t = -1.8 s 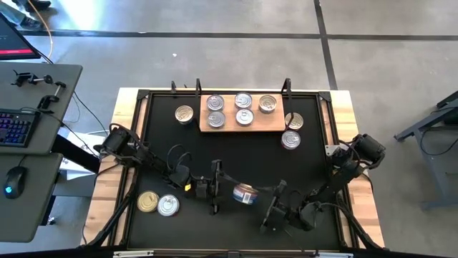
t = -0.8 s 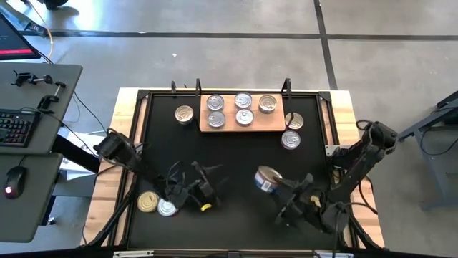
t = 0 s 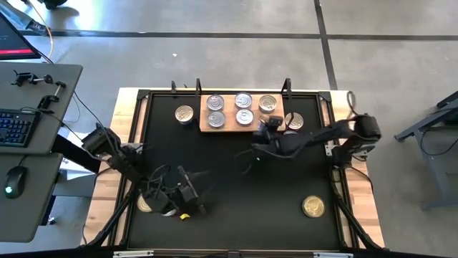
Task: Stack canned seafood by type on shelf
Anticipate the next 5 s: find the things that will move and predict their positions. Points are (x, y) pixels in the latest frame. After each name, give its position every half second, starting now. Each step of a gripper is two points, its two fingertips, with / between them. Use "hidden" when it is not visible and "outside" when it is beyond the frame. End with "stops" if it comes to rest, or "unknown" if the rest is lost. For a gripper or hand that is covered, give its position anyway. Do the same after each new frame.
blue-labeled tuna can: (268, 125) (271, 120) (273, 117) stops
gold can: (313, 206) (313, 206) (313, 206) (313, 206) (313, 206) (313, 206) (313, 206) (313, 206) (312, 207) (306, 207) (292, 203)
left gripper: (208, 172)/(214, 186) (206, 171)/(212, 187) (199, 158)/(208, 170) (213, 159)/(217, 166) (218, 159)/(220, 165) (205, 143)/(210, 151) (192, 128)/(200, 136) (182, 120)/(196, 125) (180, 122)/(194, 128) (182, 129)/(195, 135) (186, 138)/(196, 147)
right gripper: (263, 124)/(277, 127) (263, 120)/(280, 122) (264, 143)/(272, 155) (263, 167)/(263, 190) (262, 159)/(261, 182) (260, 148)/(258, 169) (259, 137)/(255, 156) (253, 157)/(249, 173) (279, 188)/(279, 205) (298, 199)/(306, 216) (287, 194)/(292, 212)

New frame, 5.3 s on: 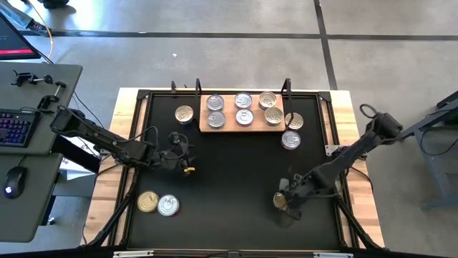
gold can: (283, 200) (241, 152) (235, 142) (228, 148) (222, 155) (223, 154) (224, 153) (223, 153) (224, 152) (224, 150) (228, 153)
left gripper: (188, 143)/(197, 154) (195, 145)/(199, 156) (210, 153)/(213, 166) (213, 151)/(219, 164) (217, 150)/(225, 163) (220, 147)/(228, 163) (225, 144)/(230, 162) (226, 144)/(229, 162) (228, 143)/(230, 161) stops
right gripper: (280, 191)/(284, 210) (247, 148)/(243, 163) (244, 142)/(235, 152) (234, 144)/(228, 158) (223, 145)/(220, 164) (236, 160)/(235, 179) (237, 156)/(238, 173) (231, 153)/(234, 168) (230, 155)/(234, 168) (229, 156)/(233, 166) (227, 149)/(228, 161)

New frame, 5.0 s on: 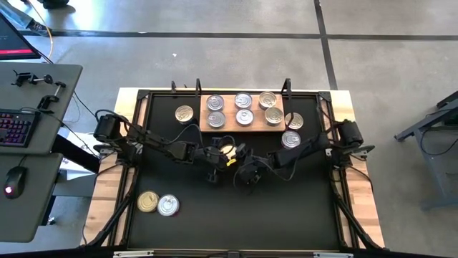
gold can: (228, 153) (231, 155) (233, 154) (223, 125) (211, 103) (214, 102) stops
left gripper: (230, 144)/(233, 161) (232, 146)/(234, 163) (220, 141)/(223, 158) (192, 138)/(198, 153) (188, 145)/(192, 159) (193, 148)/(191, 160) (194, 148)/(192, 158) (194, 148)/(192, 158) (193, 150)/(191, 161) (193, 153)/(191, 162) (194, 156)/(194, 163)
right gripper: (227, 149)/(228, 161) (229, 150)/(229, 162) (232, 148)/(233, 161) (224, 118)/(221, 132) (211, 96)/(208, 111) (214, 95)/(211, 110) (216, 93)/(212, 109) (217, 92)/(212, 109) (227, 109)/(223, 126) (241, 137)/(239, 152) (253, 166)/(251, 176)

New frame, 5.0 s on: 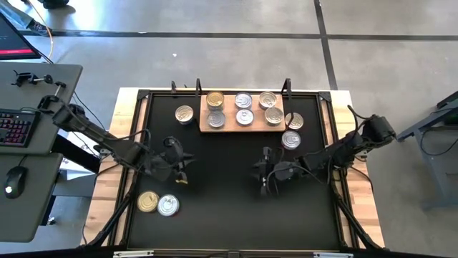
gold can: (148, 201) (153, 197) (158, 193) hidden (203, 163) (203, 160) (206, 158) (213, 153) (214, 138) (216, 123) (216, 117)
left gripper: (194, 156)/(194, 163) (179, 166)/(179, 178) (165, 177)/(164, 194) (185, 165)/(185, 184) (201, 154)/(208, 171) (198, 153)/(212, 165) (200, 152)/(214, 165) (205, 148)/(220, 161) (209, 132)/(220, 146) (214, 115)/(221, 131) (216, 116)/(222, 133)
right gripper: (253, 166)/(251, 176) (250, 163)/(250, 173) (248, 160)/(248, 169) (247, 159)/(248, 168) (247, 159)/(248, 168) (247, 159)/(248, 168) (247, 159)/(248, 168) (247, 159)/(248, 168) (248, 159)/(248, 168) (250, 159)/(249, 168) (257, 155)/(260, 162)

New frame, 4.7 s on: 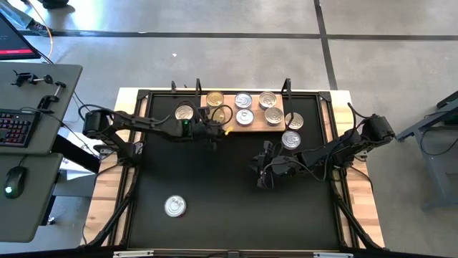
silver-lidded red can: (291, 140) (291, 140) (291, 140) (289, 141) (283, 150) (277, 158) (263, 163) (248, 166) stops
left gripper: (215, 108)/(221, 125) (217, 122)/(222, 138) (218, 135)/(223, 152) (219, 146)/(224, 163) (216, 150)/(221, 166) (214, 153)/(219, 170) (213, 155)/(218, 171) (219, 155)/(224, 172) (247, 154)/(249, 173) (250, 155)/(249, 175) (250, 155)/(248, 175)
right gripper: (250, 159)/(250, 168) (262, 152)/(268, 158) (273, 146)/(286, 148) (282, 141)/(298, 143) (279, 145)/(288, 155) (277, 150)/(277, 167) (268, 157)/(265, 173) (259, 163)/(256, 176) (264, 161)/(263, 176) (269, 168)/(273, 179) (271, 168)/(273, 179)

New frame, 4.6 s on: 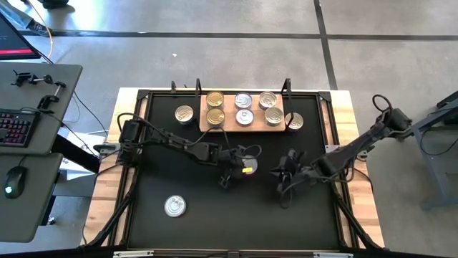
silver-lidded red can: (248, 166) (247, 166) (247, 166) (247, 166) (247, 166) (247, 167) (246, 169) (242, 173) (239, 176) (234, 179) (229, 181)
left gripper: (250, 155)/(249, 175) (250, 155)/(248, 175) (249, 156)/(246, 176) (250, 156)/(246, 176) (249, 156)/(248, 176) (248, 157)/(251, 176) (247, 159)/(249, 179) (243, 163)/(245, 182) (240, 166)/(240, 186) (237, 169)/(237, 188) (226, 172)/(227, 192)
right gripper: (270, 170)/(275, 180) (271, 167)/(273, 179) (272, 165)/(271, 179) (273, 169)/(271, 183) (276, 178)/(275, 192) (275, 185)/(273, 203) (268, 184)/(265, 203) (259, 177)/(256, 194) (250, 170)/(247, 185) (239, 174)/(238, 188) (239, 179)/(238, 193)

